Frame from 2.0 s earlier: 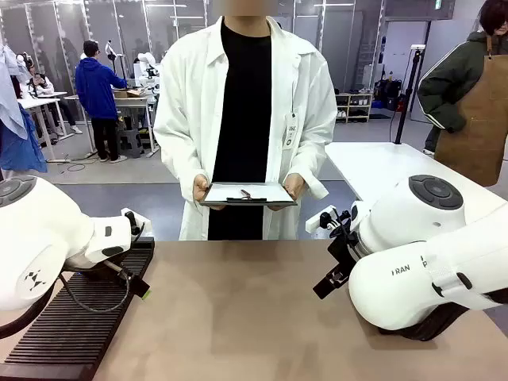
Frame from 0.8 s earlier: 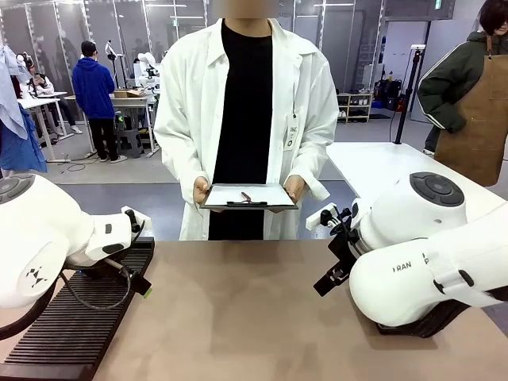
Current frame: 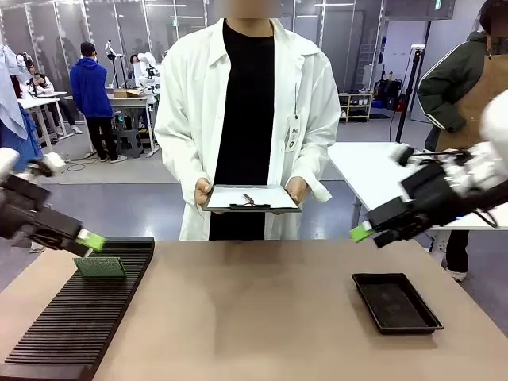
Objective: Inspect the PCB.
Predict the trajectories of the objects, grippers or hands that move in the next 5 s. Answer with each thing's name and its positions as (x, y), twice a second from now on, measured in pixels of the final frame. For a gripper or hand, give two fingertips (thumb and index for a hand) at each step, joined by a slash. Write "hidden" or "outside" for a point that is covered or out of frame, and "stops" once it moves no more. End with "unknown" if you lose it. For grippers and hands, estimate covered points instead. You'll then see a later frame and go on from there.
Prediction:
left gripper: (103, 244)/(92, 251) outside outside outside outside outside (43, 265)/(45, 231) (49, 271)/(54, 233) (47, 271)/(56, 234) (46, 271)/(63, 237) (57, 272)/(73, 241)
right gripper: (352, 236)/(367, 244) (445, 222)/(450, 251) outside outside outside outside outside outside outside outside outside
hand on the right: (288, 190)/(276, 209) (286, 189)/(273, 208) (285, 188)/(273, 207) (286, 186)/(274, 205) (286, 186)/(275, 205) (286, 187)/(275, 206) (286, 187)/(275, 207) (285, 188)/(274, 208) (285, 187)/(274, 207) (283, 186)/(273, 205) (272, 183)/(270, 200)

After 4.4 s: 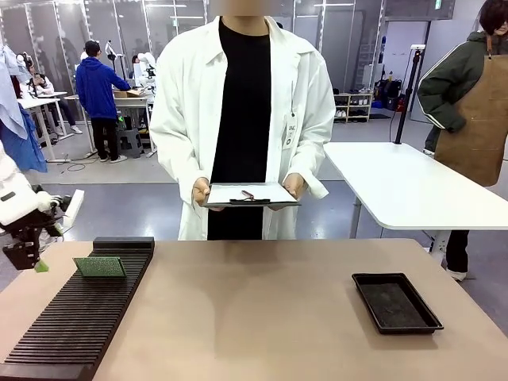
green circuit board: (100, 267) (100, 267) (100, 267) (100, 267) (100, 267) (100, 267) (102, 260) (99, 237) (102, 223) (109, 214) (113, 212)
clipboard with white paper: (249, 194) (244, 193) (238, 192) (233, 190) (233, 190) (233, 189) (235, 190) (237, 189) (239, 188) stops
red pen: (248, 194) (242, 193) (236, 191) (232, 190) (231, 189) (231, 189) (233, 189) (235, 188) (237, 188) stops
left gripper: (44, 271)/(61, 237) (55, 272)/(71, 240) (66, 273)/(82, 244) (76, 274)/(90, 249) (81, 273)/(89, 258) (85, 272)/(88, 266) (85, 266)/(88, 263) (84, 249)/(86, 247) (93, 238)/(93, 238) (107, 231)/(106, 232) (113, 228)/(112, 231)
hand on the left: (207, 192)/(220, 206) (202, 191)/(216, 205) (197, 190)/(211, 204) (193, 189)/(208, 203) (192, 188)/(207, 202) (192, 187)/(207, 202) (193, 187)/(208, 202) (195, 186)/(209, 201) (197, 185)/(210, 201) stops
hand on the right: (285, 187)/(273, 206) (274, 184)/(270, 201) (264, 181)/(268, 197) (255, 179)/(266, 194) (255, 179)/(265, 193) (254, 179)/(265, 192) (256, 178)/(267, 193) (257, 177)/(268, 192) (259, 177)/(271, 191) stops

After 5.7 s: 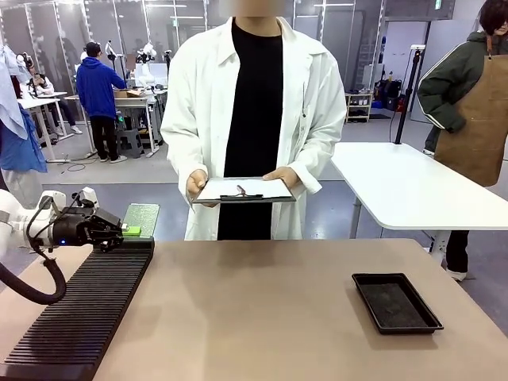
green circuit board: (140, 221) (146, 222) (150, 222) (150, 222) (150, 222) (150, 222) (150, 222) (150, 222) (150, 221) (152, 217) (162, 202)
clipboard with white paper: (244, 190) (249, 191) (255, 192) (263, 193) (266, 184) (265, 174) (259, 175) (249, 180) (242, 184) (238, 190) (242, 202)
red pen: (241, 190) (246, 191) (252, 193) (261, 194) (263, 182) (258, 170) (254, 172) (247, 178) (240, 183) (236, 190) (239, 205)
left gripper: (141, 231)/(139, 234) (146, 231)/(144, 234) (149, 231)/(148, 234) (149, 231)/(148, 234) (149, 231)/(148, 234) (149, 231)/(148, 234) (149, 231)/(148, 234) (149, 231)/(148, 234) (148, 229)/(148, 236) (146, 224)/(150, 241) (142, 218)/(148, 248)
hand on the left: (202, 185)/(211, 202) (207, 183)/(212, 200) (208, 184)/(213, 199) (203, 187)/(214, 198) (153, 189)/(176, 200) (138, 209)/(150, 211) (145, 207)/(145, 216) (146, 211)/(141, 217) (147, 210)/(142, 216) (149, 207)/(144, 213) (160, 191)/(153, 198)
hand on the right: (264, 178)/(275, 191) (267, 179)/(279, 192) (273, 180)/(285, 193) (279, 182)/(291, 194) (281, 176)/(282, 194) (274, 168)/(269, 180) (267, 167)/(264, 182) (262, 169)/(262, 186) (259, 172)/(262, 188) (259, 177)/(268, 191) (264, 184)/(275, 198)

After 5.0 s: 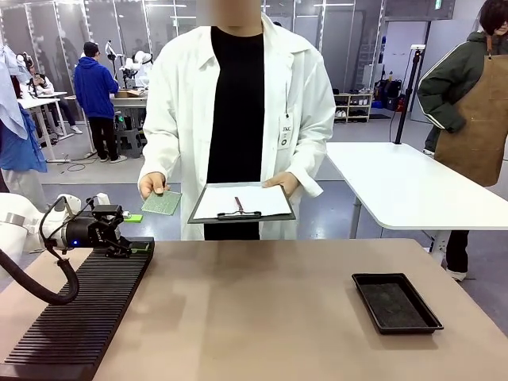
green circuit board: (162, 202) (181, 160) (251, 161) (253, 161) (253, 160) (252, 156) (254, 151) (257, 149) (263, 150) (274, 149) (288, 144)
clipboard with white paper: (242, 202) (242, 198) (250, 191) (254, 191) (255, 191) (253, 190) (255, 188) (257, 187) (264, 187) (273, 187) (281, 191)
red pen: (239, 205) (240, 201) (248, 190) (252, 191) (253, 191) (251, 190) (252, 188) (254, 187) (261, 187) (270, 187) (280, 191)
left gripper: (142, 218)/(148, 248) (141, 217)/(148, 248) (141, 217)/(148, 248) (139, 217)/(147, 248) (120, 218)/(127, 251) (46, 231)/(58, 268) outside outside outside outside outside
hand on the left: (160, 191)/(153, 198) (187, 156)/(186, 167) (233, 155)/(240, 164) (235, 155)/(242, 163) (235, 153)/(242, 162) (234, 148)/(241, 155) (238, 145)/(244, 152) (243, 145)/(248, 152) (249, 146)/(254, 153) (261, 140)/(261, 148) (270, 140)/(271, 149)
hand on the right: (264, 184)/(275, 198) (268, 183)/(278, 197) (273, 179)/(283, 191) (276, 179)/(287, 192) (276, 179)/(287, 192) (275, 178)/(286, 191) (276, 177)/(287, 190) (277, 176)/(289, 188) (283, 175)/(294, 188) (289, 176)/(301, 189) (293, 178)/(304, 190)

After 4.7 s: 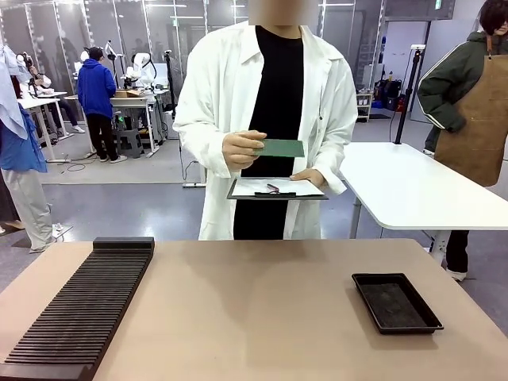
green circuit board: (279, 148) (294, 142) (296, 182) (298, 194) (306, 190) (315, 190) (321, 194) (322, 197) stops
clipboard with white paper: (275, 188) (285, 193) (284, 203) (279, 206) (286, 205) (288, 204) (291, 205) (292, 207) (291, 209) stops
red pen: (273, 188) (284, 193) (280, 202) (275, 205) (280, 203) (282, 203) (285, 204) (286, 206) (286, 207) stops
right gripper: outside outside outside outside outside (403, 190)/(398, 237) (383, 184)/(379, 231) (349, 180)/(346, 226) (328, 183)/(326, 220) (316, 190)/(315, 212) (306, 196)/(306, 205)
hand on the left: (266, 136)/(264, 144) (273, 143)/(276, 152) (286, 176)/(283, 188) (291, 187)/(286, 199) (298, 183)/(291, 195) (306, 183)/(299, 196) (311, 186)/(304, 199) stops
hand on the right: (291, 177)/(302, 189) (295, 179)/(305, 190) (288, 176)/(298, 188) (285, 184)/(296, 195) (300, 184)/(306, 196) (303, 183)/(311, 196) stops

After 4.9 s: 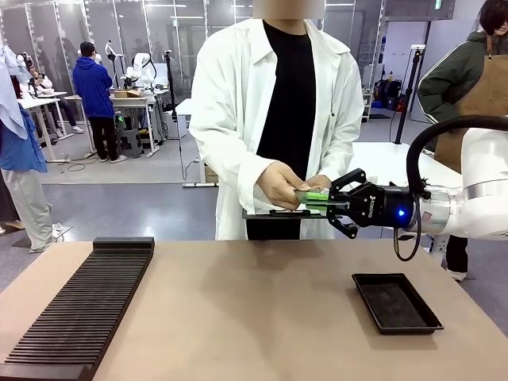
green circuit board: (321, 198) (321, 199) (321, 199) (321, 199) (321, 199) (321, 199) (321, 199) (322, 199) (349, 207) (394, 233) (406, 263)
clipboard with white paper: (291, 213) (294, 213) (295, 213) (294, 211) (290, 206) (287, 205) (284, 208) (277, 208) (255, 196) (247, 190) (239, 192)
red pen: (286, 210) (288, 211) (289, 210) (288, 209) (286, 206) (284, 207) (282, 210) (274, 210) (247, 186) (236, 159) (233, 156)
right gripper: (306, 196)/(306, 206) (306, 198)/(306, 204) (306, 198)/(306, 204) (306, 198)/(306, 204) (306, 198)/(306, 204) (306, 198)/(306, 204) (306, 198)/(306, 204) (307, 198)/(307, 204) (336, 209)/(337, 214) (383, 240)/(385, 245) (396, 271)/(398, 275)
hand on the left: (309, 188)/(302, 202) (309, 189)/(303, 203) (310, 189)/(303, 203) (309, 189)/(303, 203) (302, 176)/(307, 211) (286, 173)/(297, 213) (269, 183)/(277, 206) (255, 192)/(262, 200) (246, 181)/(253, 187) (234, 150)/(241, 162) (235, 135)/(245, 156)
hand on the right: (303, 186)/(312, 199) (304, 185)/(313, 199) (304, 184)/(313, 199) (302, 184)/(311, 197) (298, 184)/(309, 196) (293, 186)/(306, 197) (288, 187)/(302, 198) (284, 186)/(297, 198) (280, 181)/(289, 194) (276, 179)/(281, 192) (264, 178)/(272, 193)

